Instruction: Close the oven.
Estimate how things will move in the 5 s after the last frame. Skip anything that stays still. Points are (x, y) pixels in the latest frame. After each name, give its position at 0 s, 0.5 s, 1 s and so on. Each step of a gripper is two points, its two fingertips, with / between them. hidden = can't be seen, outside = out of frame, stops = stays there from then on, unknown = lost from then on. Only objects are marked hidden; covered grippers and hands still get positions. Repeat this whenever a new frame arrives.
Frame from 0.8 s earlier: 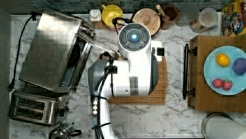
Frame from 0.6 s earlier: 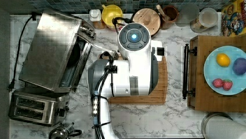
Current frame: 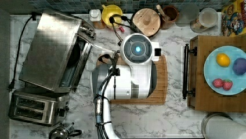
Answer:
gripper: (132, 55)/(130, 52) (127, 63)/(124, 61) (132, 77)/(129, 75) (130, 76)/(128, 75) (125, 78)/(123, 77) (123, 79)/(121, 78) (120, 75)/(118, 75) (120, 70)/(118, 70) (118, 70)/(116, 70) stops

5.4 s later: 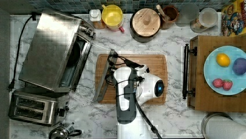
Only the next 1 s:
glass toaster oven door: (93, 71) (87, 69) (79, 66)
gripper: (115, 71)/(113, 70) (102, 66)/(99, 65) (75, 62)/(71, 62)

